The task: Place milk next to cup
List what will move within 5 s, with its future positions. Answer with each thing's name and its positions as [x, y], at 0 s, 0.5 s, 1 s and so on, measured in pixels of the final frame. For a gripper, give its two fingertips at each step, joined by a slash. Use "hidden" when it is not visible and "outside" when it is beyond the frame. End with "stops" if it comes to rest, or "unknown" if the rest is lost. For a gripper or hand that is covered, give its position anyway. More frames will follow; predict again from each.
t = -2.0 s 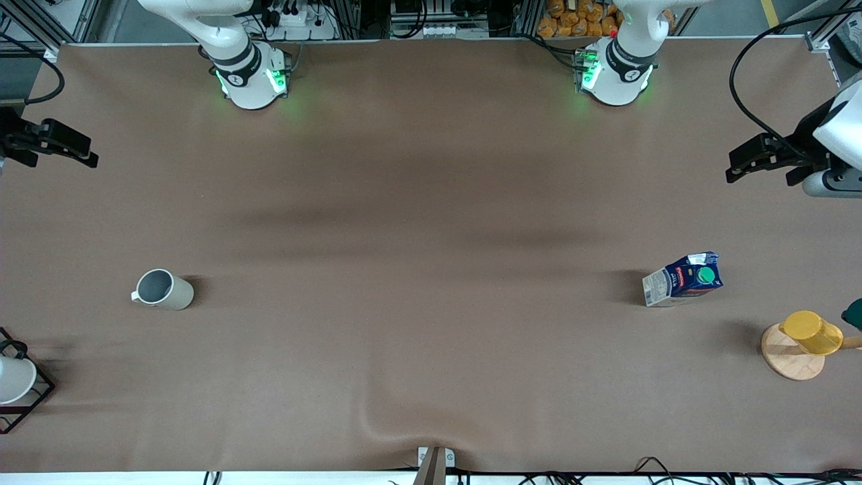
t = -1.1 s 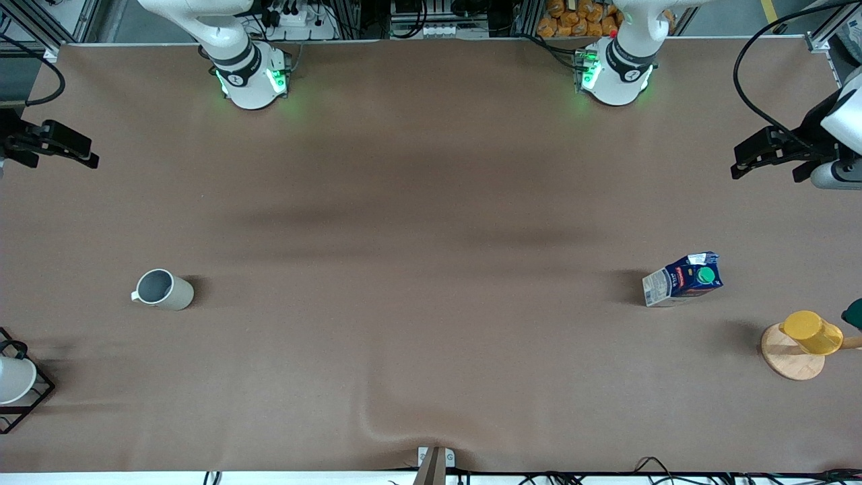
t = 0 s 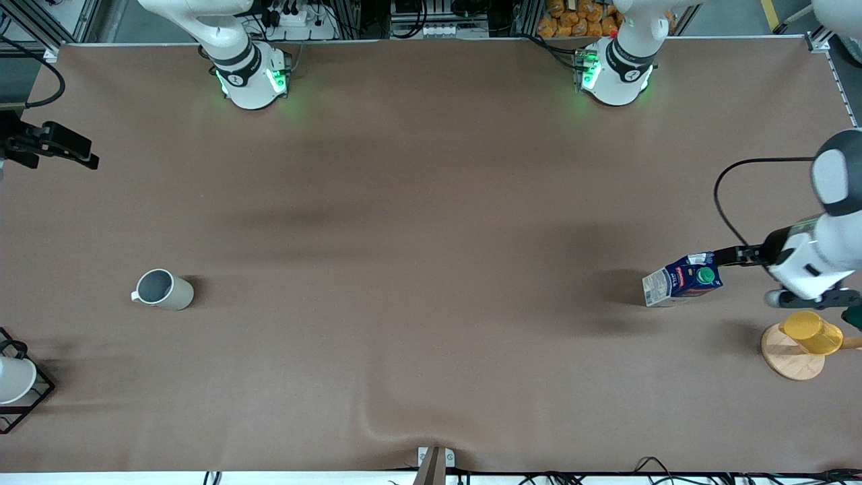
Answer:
grey mug: [163, 290] [163, 290] [163, 290] [163, 290] [163, 290] [163, 290] [163, 290] [163, 290] [182, 296] [241, 299] [315, 286]
robot's left gripper: [715, 263]/[759, 261] [692, 265]/[735, 265] [685, 272]/[726, 271] [685, 273]/[711, 273] [696, 279]/[715, 278] [697, 279]/[717, 279] [696, 279]/[717, 279] [696, 279]/[717, 279] [697, 279]/[717, 278] [696, 261]/[718, 260] [663, 251]/[685, 250]
robot's right gripper: [39, 163]/[95, 164] [28, 181]/[81, 185] [59, 204]/[105, 209] [85, 251]/[125, 257] [90, 283]/[129, 278] [102, 306]/[138, 287] [118, 313]/[151, 289] [140, 308]/[150, 299] [160, 310]/[161, 308] [229, 317]/[230, 316] [350, 290]/[351, 289]

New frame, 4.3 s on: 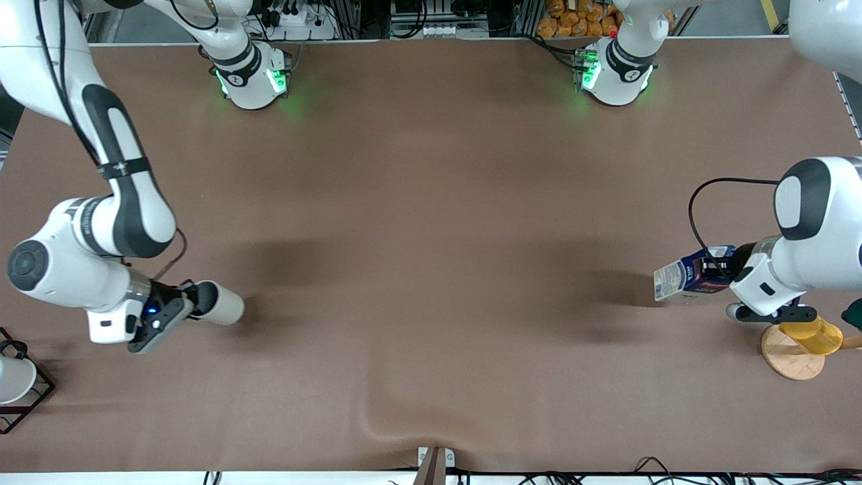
grey mug: [215, 303] [290, 291] [364, 278] [434, 267] stops
blue and white milk carton: [695, 273] [683, 268] [670, 263] [659, 259] [656, 258] [630, 254] [573, 236] [509, 211] [470, 207] [450, 216] [438, 222]
robot's left gripper: [699, 268]/[720, 268] [670, 252]/[692, 251] [664, 251]/[686, 250] [662, 251]/[682, 250] [660, 251]/[680, 250] [635, 248]/[654, 246] [572, 224]/[591, 221] [491, 189]/[509, 186] [450, 196]/[467, 194] [429, 205]/[447, 204] [430, 215]/[449, 214]
robot's right gripper: [198, 316]/[199, 314] [314, 299]/[316, 298] [391, 282]/[393, 281] [420, 268]/[422, 267] [417, 269]/[422, 267] [390, 280]/[424, 272] [219, 285]/[265, 280] [87, 256]/[137, 249] [42, 190]/[98, 191] [28, 173]/[87, 173] [29, 162]/[87, 161]

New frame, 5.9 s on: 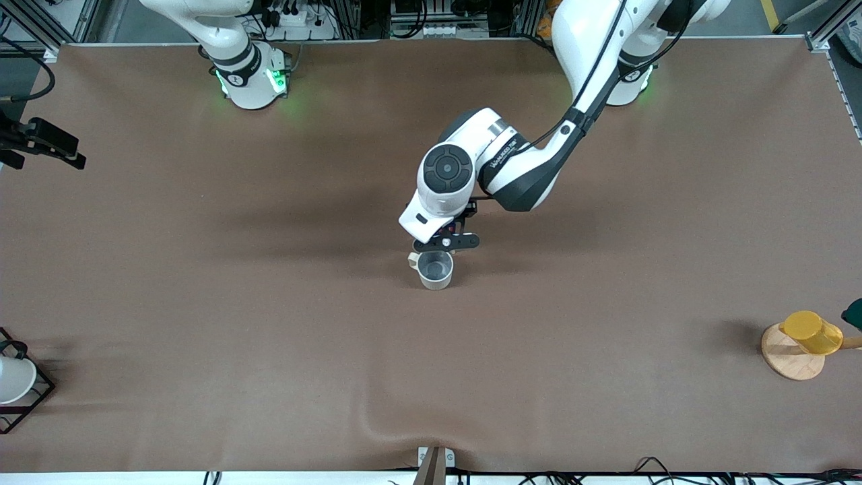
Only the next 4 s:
robot's left gripper: [426, 218]/[453, 215] [420, 221]/[458, 218] [493, 209]/[541, 199] [616, 221]/[668, 211] [696, 227]/[750, 227] [732, 228]/[787, 228] [742, 220]/[799, 222] [722, 194]/[779, 197] [721, 180]/[777, 185]
robot's right gripper: [25, 164]/[82, 164] [31, 166]/[89, 165] [29, 167]/[85, 169] [27, 156]/[84, 161] [30, 155]/[86, 160] [41, 156]/[95, 160] [44, 157]/[97, 160] [46, 157]/[99, 161] [51, 160]/[104, 164]

